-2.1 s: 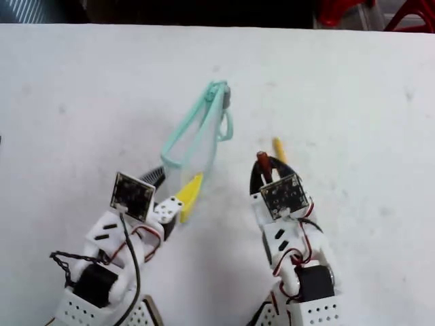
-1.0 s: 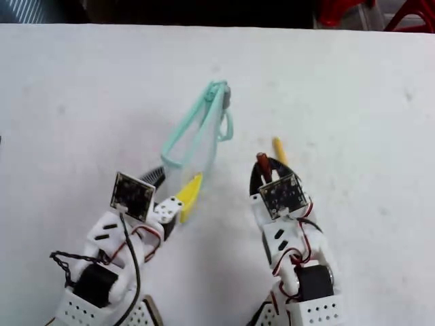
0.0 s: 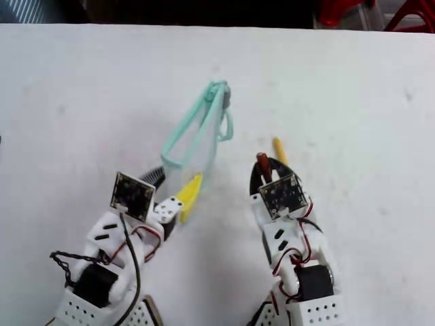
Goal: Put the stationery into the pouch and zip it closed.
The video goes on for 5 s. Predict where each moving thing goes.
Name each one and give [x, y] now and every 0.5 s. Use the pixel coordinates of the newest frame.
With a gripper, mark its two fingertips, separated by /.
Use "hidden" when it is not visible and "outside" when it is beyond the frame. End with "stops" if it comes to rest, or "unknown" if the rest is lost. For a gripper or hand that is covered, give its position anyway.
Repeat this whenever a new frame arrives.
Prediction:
red-capped pen: [273, 190] [281, 162] [273, 136] [232, 111] [191, 86] [190, 115] [192, 142] stops
right gripper: [258, 162]/[269, 158] [267, 134]/[281, 129] [261, 116]/[281, 106] [221, 76]/[240, 70] [182, 36]/[200, 33] [184, 73]/[200, 71] [191, 98]/[228, 83] [192, 98]/[230, 83] [191, 105]/[225, 92] [188, 106]/[206, 100] [189, 106]/[202, 102]

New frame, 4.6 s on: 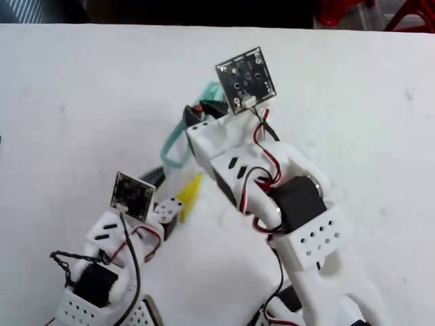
right gripper: [188, 106]/[201, 102] [189, 106]/[203, 102] [191, 107]/[204, 103] [192, 109]/[208, 104] [200, 101]/[217, 93] [254, 112]/[274, 107] [296, 144]/[318, 142] [281, 164]/[302, 162] [276, 165]/[296, 162] stops

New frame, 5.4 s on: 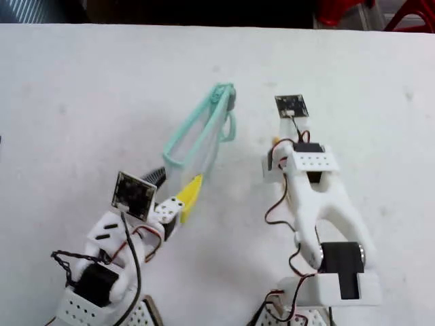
yellow pen: [287, 177] [287, 177] [287, 177] [287, 177] [287, 177] [287, 177] [283, 179] [283, 179] [284, 146] [284, 112] [269, 88]
right gripper: [273, 170]/[291, 168] [273, 170]/[291, 168] [273, 170]/[291, 168] [273, 170]/[291, 168] [273, 170]/[291, 168] [276, 173]/[292, 170] [277, 175]/[287, 173] [277, 175]/[287, 173] [277, 137]/[289, 136] [277, 100]/[290, 99] [260, 76]/[275, 73]

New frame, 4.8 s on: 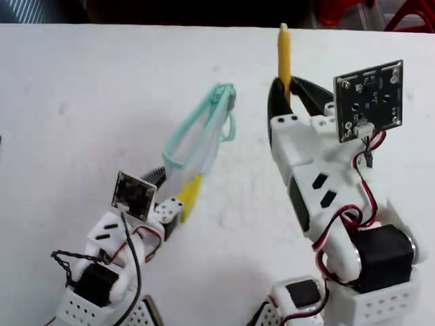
translucent pouch with teal zipper: [199, 142] [199, 142] [199, 142] [199, 142] [199, 142] [199, 142] [199, 142] [200, 142] [202, 144] [214, 150] [213, 150]
yellow pen: [285, 92] [245, 83] [233, 85] [196, 81] [174, 82] [188, 104] [202, 145] hidden hidden [214, 158] hidden
left gripper: [173, 166]/[202, 175] [173, 166]/[202, 175] [173, 166]/[202, 175] [173, 166]/[202, 175] [173, 166]/[202, 175] [173, 166]/[202, 175] [173, 166]/[202, 175] [173, 166]/[202, 175] [176, 166]/[205, 176] [188, 168]/[213, 180] [190, 168]/[214, 181]
right gripper: [277, 78]/[292, 77] [235, 73]/[250, 69] [223, 76]/[240, 72] [185, 68]/[200, 64] [162, 67]/[176, 63] [179, 86]/[195, 81] [198, 110]/[221, 99] [197, 112]/[214, 104] [194, 121]/[205, 116] [203, 142]/[215, 137] [196, 143]/[208, 138]

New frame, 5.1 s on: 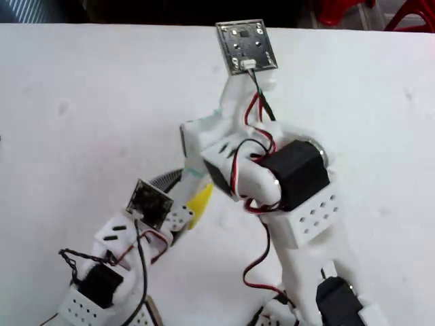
translucent pouch with teal zipper: [213, 150] [214, 152] [203, 151] [197, 151] [200, 151] [211, 145] [231, 151] [232, 158] [230, 158] [220, 163] [216, 161]
left gripper: [190, 168]/[214, 181] [192, 169]/[216, 182] [181, 176]/[216, 196] [165, 173]/[208, 197] [151, 161]/[195, 185] [143, 151]/[187, 174] [112, 131]/[162, 144] [121, 132]/[163, 144] [138, 156]/[176, 181] [144, 147]/[178, 180] [144, 144]/[178, 179]
right gripper: [194, 142]/[205, 137] [197, 147]/[209, 143] [203, 150]/[213, 144] [209, 148]/[216, 140] [213, 144]/[217, 135] [236, 137]/[238, 128] [247, 145]/[247, 135] [240, 154]/[240, 143] [235, 150]/[233, 139] [226, 156]/[225, 145] [221, 160]/[217, 146]

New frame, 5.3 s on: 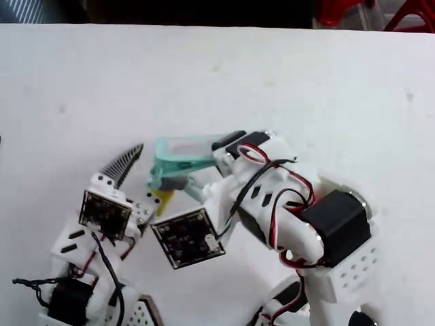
translucent pouch with teal zipper: [214, 160] [214, 161] [214, 162] [204, 149] [202, 148] [201, 147] [201, 147] [200, 146] [200, 146] [200, 148] [199, 153]
left gripper: [143, 143]/[178, 179] [163, 156]/[184, 181] [182, 169]/[190, 183] [173, 169]/[183, 182] [172, 169]/[182, 182] [172, 169]/[181, 182] [172, 169]/[181, 182] [172, 169]/[181, 182] [172, 169]/[181, 182] [173, 167]/[182, 181] [174, 165]/[183, 178]
right gripper: [219, 163]/[213, 147] [217, 162]/[210, 145] [215, 162]/[207, 143] [211, 143]/[202, 105] [207, 174]/[216, 139] [195, 194]/[211, 162] [179, 198]/[191, 174] [178, 195]/[191, 174] [182, 195]/[201, 168] [181, 196]/[200, 169] [180, 196]/[195, 174]

